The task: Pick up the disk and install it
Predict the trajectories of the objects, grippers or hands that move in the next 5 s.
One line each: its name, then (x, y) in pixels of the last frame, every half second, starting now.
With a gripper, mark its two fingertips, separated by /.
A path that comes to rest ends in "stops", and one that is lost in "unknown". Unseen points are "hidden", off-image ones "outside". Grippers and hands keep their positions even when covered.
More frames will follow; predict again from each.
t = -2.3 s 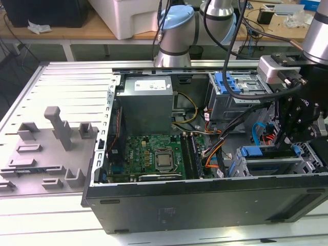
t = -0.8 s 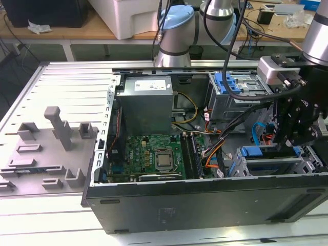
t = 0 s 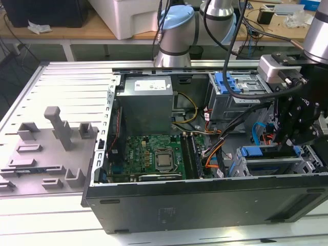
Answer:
gripper: (281, 138)/(286, 146) (283, 136)/(288, 144) (285, 134)/(290, 142) (286, 132)/(292, 140) (287, 131)/(292, 139) (287, 130)/(293, 138) (287, 130)/(293, 138) (287, 130)/(293, 138) (285, 128)/(291, 135) (280, 120)/(285, 127) (277, 120)/(282, 127)

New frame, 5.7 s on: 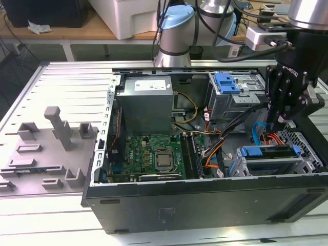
gripper: (272, 120)/(277, 127) (268, 121)/(273, 128) (268, 121)/(273, 128) (268, 121)/(273, 128) (268, 121)/(273, 128) (268, 122)/(273, 128) (269, 124)/(271, 126) (269, 124)/(271, 126) (269, 124)/(271, 126) (271, 126)/(272, 129) (273, 129)/(275, 132)

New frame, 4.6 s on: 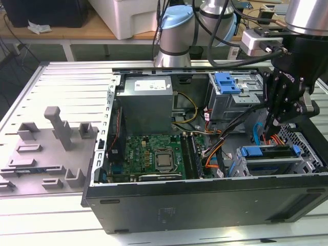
gripper: (271, 127)/(272, 129) (274, 130)/(275, 132) (278, 134)/(280, 136) (277, 136)/(278, 138) (276, 136)/(277, 139) stops

